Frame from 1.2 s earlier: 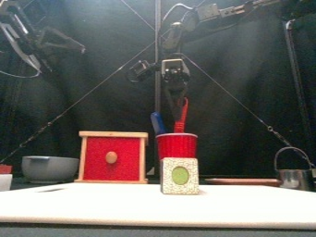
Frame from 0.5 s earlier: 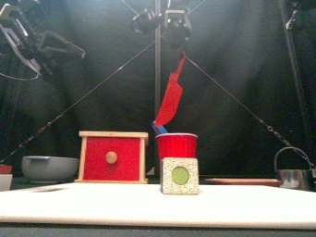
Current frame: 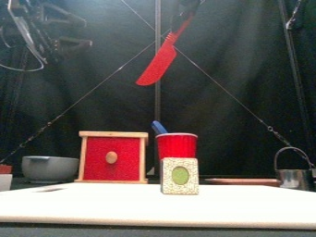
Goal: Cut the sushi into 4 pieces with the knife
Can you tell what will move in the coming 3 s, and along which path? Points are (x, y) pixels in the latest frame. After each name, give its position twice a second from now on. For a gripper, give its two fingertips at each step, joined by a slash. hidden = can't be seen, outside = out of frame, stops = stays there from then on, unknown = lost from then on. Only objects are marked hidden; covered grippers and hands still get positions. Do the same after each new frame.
red plastic knife: (162, 56) (158, 55) (160, 65) (163, 75) (165, 84) stops
left gripper: (86, 23)/(91, 44) (94, 21)/(98, 37) (110, 43)/(110, 60) (125, 66)/(122, 82) (139, 85)/(133, 100) (142, 88)/(140, 100) (143, 85)/(140, 92)
right gripper: (172, 32)/(176, 34) (180, 33)/(184, 37) (184, 45)/(188, 48) (188, 57)/(191, 59) (192, 66)/(195, 68) stops

